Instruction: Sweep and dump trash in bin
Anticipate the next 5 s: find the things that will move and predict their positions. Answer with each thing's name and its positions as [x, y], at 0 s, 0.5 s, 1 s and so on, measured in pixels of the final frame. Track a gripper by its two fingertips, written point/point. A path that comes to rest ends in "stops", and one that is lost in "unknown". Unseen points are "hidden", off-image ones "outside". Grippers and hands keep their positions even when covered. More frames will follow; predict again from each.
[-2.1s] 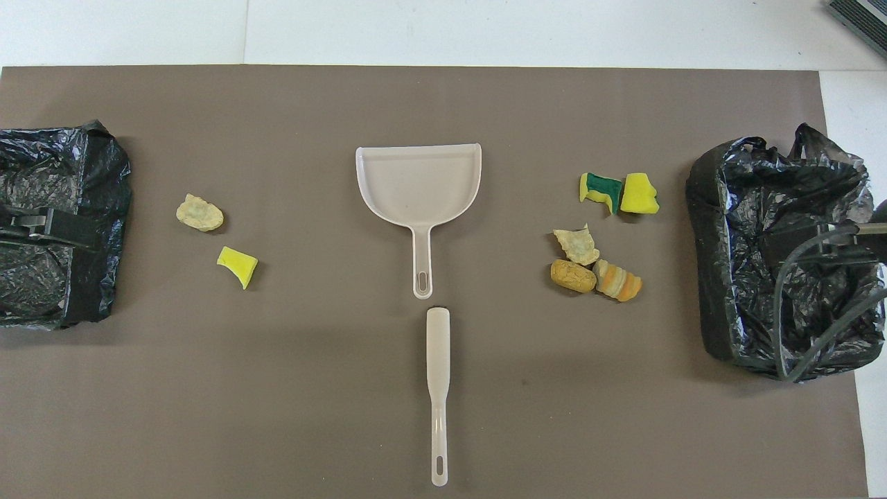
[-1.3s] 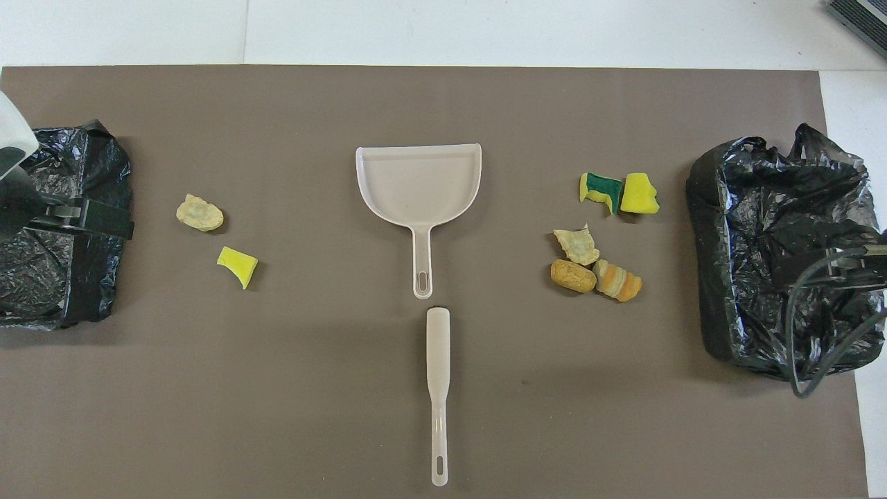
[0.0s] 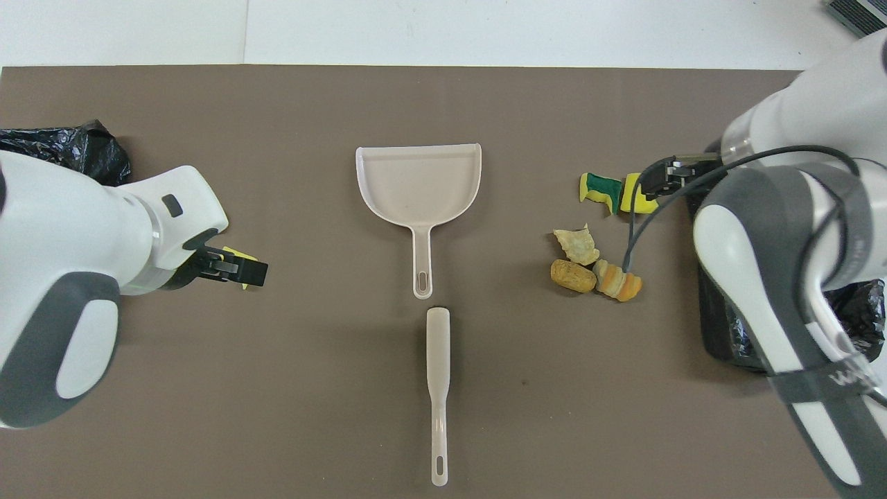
beige dustpan: [420, 201] [420, 201] [420, 201] [420, 201] [420, 201] [419, 199] [419, 182] [433, 167] [456, 201] [458, 270] [450, 282]
beige hand brush: [438, 395] [438, 395] [438, 395] [438, 395] [438, 395] [435, 396] [414, 396] [374, 382] [289, 321] [173, 248] [167, 252]
pale oval bread piece: hidden [200, 213] [200, 213] [200, 213] [200, 213] [200, 213] [200, 213] [200, 213] [200, 213] [200, 213] [225, 219]
robot's left gripper: [324, 303]/[265, 292] [426, 377]/[373, 366] [462, 421]/[410, 409] [465, 428]/[418, 417] [451, 423]/[432, 419] [441, 423]/[426, 420] [421, 436]/[406, 434] [358, 399]/[342, 399] [268, 308]/[252, 308] [166, 270]/[150, 269] [170, 279]/[155, 278]
robot's right gripper: [629, 192]/[571, 190] [543, 225]/[489, 222] [491, 247]/[439, 246] [450, 255]/[398, 258] [447, 256]/[400, 260] [432, 259]/[414, 261] [442, 246]/[425, 250] [504, 225]/[488, 236] [547, 251]/[542, 269] [541, 252]/[543, 271] [530, 267]/[530, 285]

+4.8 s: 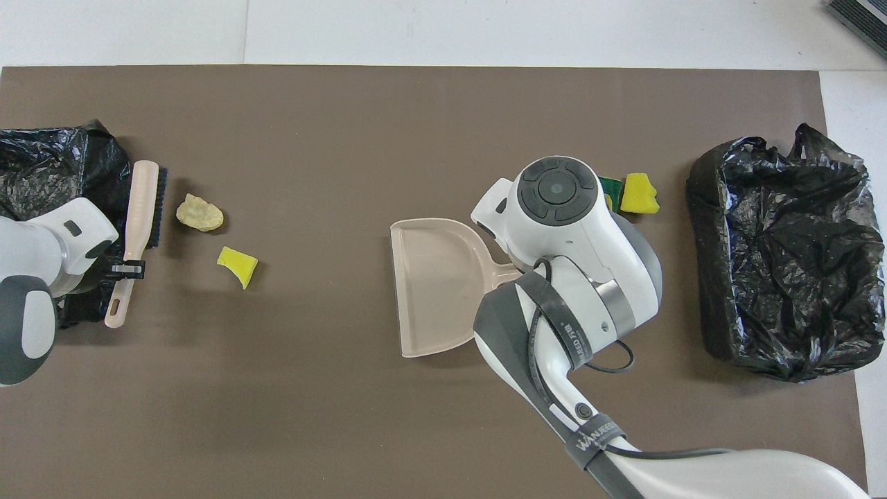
beige dustpan: [453, 284] [445, 280] [445, 279] [447, 279] [451, 279] [455, 273] [489, 234] [600, 200] [766, 207] [843, 236] [852, 238]
beige hand brush: [134, 243] [210, 264] [270, 284] [348, 315] [402, 328] [392, 311] [319, 273] [323, 287] [372, 352] [408, 422] [411, 429]
pale oval bread piece: [200, 213] [257, 227] [315, 249] [388, 275] [439, 288] [454, 283] [486, 247] [595, 215] [755, 222] [842, 251] [820, 260]
yellow sponge wedge: [238, 266] [246, 269] [303, 291] [396, 313] [440, 318] [449, 309] [479, 271] [586, 242] [746, 250] [833, 280] [824, 289]
robot's left gripper: [143, 272]/[127, 271] [211, 291]/[197, 287] [270, 312]/[256, 308] [348, 338]/[334, 336] [423, 361]/[409, 359] [376, 316]/[361, 316] [327, 299]/[312, 300] [339, 325]/[323, 326] [405, 411]/[390, 411] [423, 463]/[408, 463] [425, 437]/[388, 442]
robot's right gripper: [532, 260]/[535, 279] [521, 273]/[521, 291] [520, 273]/[519, 290] [520, 273]/[520, 291] [526, 270]/[526, 288] [527, 270]/[527, 288] [563, 239]/[560, 257] [747, 212]/[743, 232] outside outside outside

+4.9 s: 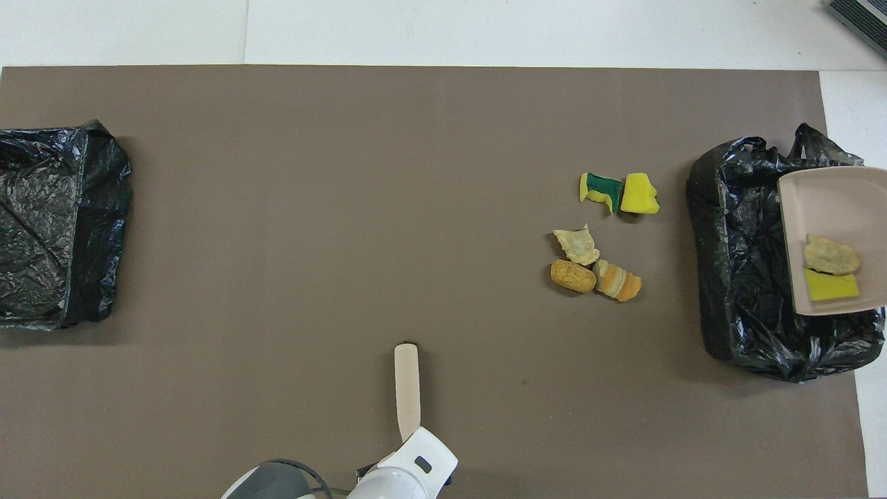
beige dustpan: [852, 240] [850, 229] [856, 217] [691, 196] [543, 191] [446, 205] [413, 211] [414, 208] stops
pale oval bread piece: [830, 256] [755, 285] [753, 286] hidden hidden [753, 286] stops
yellow sponge wedge: [832, 286] [780, 312] [779, 313] hidden hidden [779, 313] stops
robot's left gripper: [425, 447]/[395, 450] [372, 338]/[317, 348] [277, 252]/[220, 259] [180, 244]/[116, 242] [131, 247]/[59, 244] [131, 250]/[59, 247] [125, 249]/[52, 246] [126, 249]/[53, 246] [133, 244]/[61, 240] [188, 224]/[122, 216] [294, 202]/[235, 193]
robot's right gripper: outside outside outside [810, 233]/[790, 250] [572, 269]/[551, 274] [445, 267]/[426, 265] [420, 274]/[402, 273] [427, 265]/[409, 264] [445, 262]/[402, 260] [490, 294]/[429, 293] [450, 420]/[388, 420]

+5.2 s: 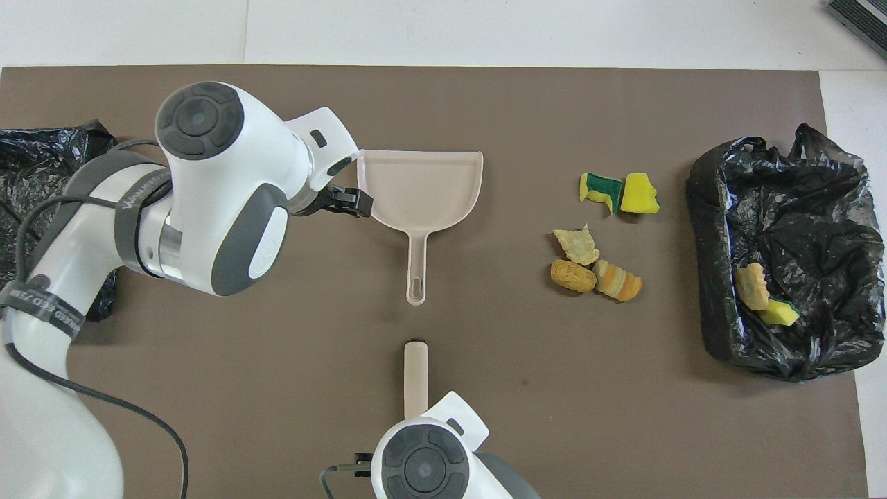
beige dustpan: [420, 207] [420, 207] [420, 207] [420, 206] [420, 205] [418, 200] [408, 186] [388, 177] [366, 205] [365, 240] [373, 259]
beige hand brush: [416, 428] [416, 428] [416, 428] [425, 420] [451, 395] [519, 366] [640, 299] [682, 272] [645, 272] [591, 290] [570, 301]
green and yellow sponge piece: [600, 191] [600, 191] [600, 191] [600, 191] [600, 191] [600, 191] [600, 191] [600, 191] [569, 194] [537, 196] [523, 198]
yellow sponge chunk: [639, 194] [639, 194] [639, 194] [639, 194] [639, 194] [639, 194] [639, 194] [639, 194] [601, 206] [560, 221] [538, 230]
jagged bread piece: [577, 245] [577, 245] [577, 245] [577, 245] [577, 245] [577, 245] [577, 245] [577, 245] [567, 251] [549, 259] [527, 266]
golden brown bread roll: [572, 276] [572, 276] [572, 276] [572, 276] [572, 276] [572, 276] [572, 276] [572, 276] [560, 280] [541, 289] [525, 298]
striped croissant piece: [618, 281] [618, 281] [618, 281] [618, 281] [618, 281] [618, 281] [618, 281] [618, 281] [600, 292] [579, 306] [566, 317]
robot's left gripper: [352, 207]/[297, 198] [423, 249]/[371, 242] [440, 260]/[393, 258] [433, 273]/[406, 272] [426, 271]/[409, 271] [424, 266]/[407, 265] [387, 247]/[371, 242] [314, 235]/[300, 224] [289, 250]/[280, 235] [290, 275]/[285, 259] [302, 285]/[299, 268]
robot's right gripper: [442, 457]/[382, 455] [437, 481]/[383, 482] [436, 479]/[387, 480] [422, 465]/[407, 466] [446, 444]/[431, 444] [548, 411]/[531, 413] [684, 329]/[668, 333] [722, 289]/[706, 294] [689, 290]/[674, 294] [596, 332]/[582, 336] [598, 339]/[583, 341]

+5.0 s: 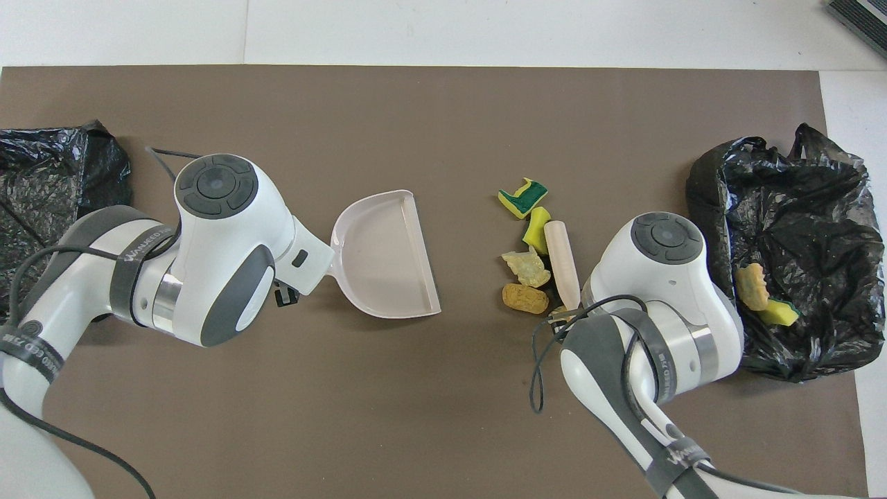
beige dustpan: [373, 259] [404, 277] [410, 276] [412, 278] [413, 280] [413, 279] [410, 274] [400, 263] stops
beige hand brush: [570, 301] [648, 314] [643, 337] [544, 337] [468, 322] [497, 300] [576, 264] [616, 221] [551, 249] [476, 287] [477, 300]
green and yellow sponge piece: [523, 198] [523, 198] [523, 198] [523, 198] [523, 198] [523, 198] [523, 198] [519, 199] [491, 207] [431, 228] [421, 239]
yellow sponge chunk: [538, 230] [551, 230] [552, 230] [552, 230] [552, 230] [552, 230] [552, 230] [548, 234] [520, 256] [474, 284] hidden
jagged bread piece: [527, 266] [531, 265] [531, 265] [502, 256] [456, 239] [441, 234] [436, 230] [422, 218] [418, 217] [402, 228] [391, 239]
golden brown bread roll: [525, 298] [525, 298] [525, 298] [482, 288] [427, 282] [411, 280] [408, 274] [400, 264] [399, 262] [401, 265] [404, 268]
striped croissant piece: [565, 317] [574, 311] [574, 310] [508, 319] [436, 317] [418, 315] [419, 309] [414, 297] [414, 294] [419, 296] [422, 297]
robot's left gripper: [302, 285]/[299, 268] [328, 294]/[325, 276] [331, 291]/[329, 273] [333, 293]/[332, 276] [333, 294]/[332, 277] [334, 294]/[333, 277] [333, 295]/[329, 278] [322, 289]/[317, 272] [326, 292]/[320, 276] [333, 300]/[327, 284] [335, 298]/[329, 282]
robot's right gripper: [598, 339]/[584, 341] [669, 360]/[653, 361] [647, 383]/[632, 384] [567, 381]/[552, 382] [462, 367]/[448, 365] [489, 353]/[474, 352] [617, 294]/[602, 300] [645, 235]/[632, 244] [584, 273]/[572, 280] [482, 335]/[468, 338] [514, 348]/[498, 351]

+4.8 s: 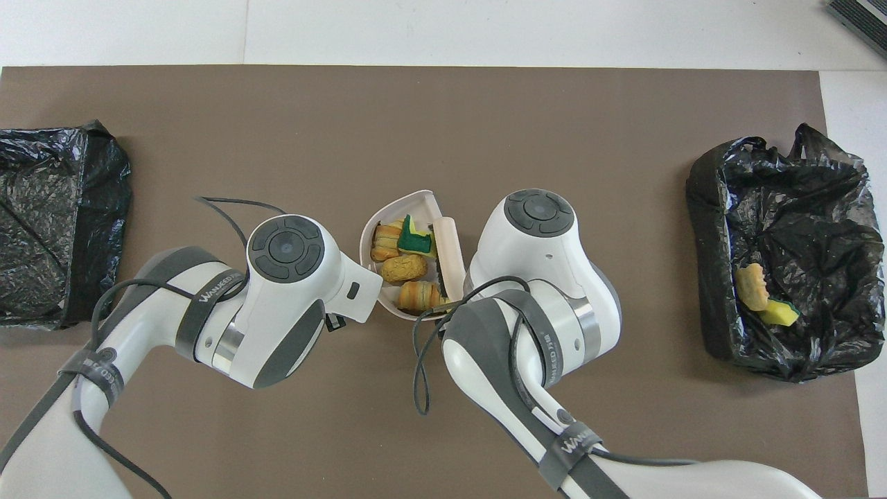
beige dustpan: [401, 263] [406, 263] [376, 277] [353, 304] [356, 340] [372, 339] [378, 329] [379, 315] [374, 299] [369, 301] [365, 302]
beige hand brush: [456, 299] [504, 301] [539, 332] [549, 369] [500, 403] [449, 401] [431, 393] [429, 382] [463, 363] [517, 335] [495, 342]
green and yellow sponge piece: [416, 238] [427, 240] [400, 257] [378, 284] [381, 319] [397, 315] [401, 299] [403, 285] [402, 279] [395, 281] [390, 281]
yellow sponge chunk: hidden [474, 330] [466, 345] [460, 355] [455, 353] [428, 344] [416, 335] [422, 320] [449, 299] [441, 301] [436, 303]
jagged bread piece: [388, 240] [395, 237] [368, 248] [347, 272] [351, 307] [365, 308] [372, 297] [375, 283] [371, 271] [365, 272] [359, 273]
golden brown bread roll: [403, 268] [406, 268] [374, 280] [349, 305] [352, 341] [368, 341] [371, 331] [371, 317] [367, 303] [358, 305] [353, 306]
striped croissant piece: [421, 297] [424, 297] [386, 313] [357, 341] [362, 376] [378, 375] [383, 364] [387, 351] [386, 336] [375, 338] [370, 338]
robot's left gripper: [335, 298]/[328, 282] [333, 297]/[329, 280] [297, 285]/[295, 267] [262, 325]/[261, 306] [277, 356]/[275, 338] [291, 354]/[290, 336] [298, 338]/[297, 320] [296, 317]/[295, 300] [298, 314]/[296, 297] [274, 316]/[273, 298] [277, 319]/[276, 302]
robot's right gripper: [490, 344]/[475, 347] [550, 345]/[535, 350] [600, 360]/[585, 364] [579, 418]/[564, 420] [516, 453]/[501, 452] [440, 453]/[426, 450] [415, 437]/[400, 434] [461, 434]/[444, 436] [498, 411]/[482, 416] [544, 372]/[530, 376] [506, 387]/[492, 391]

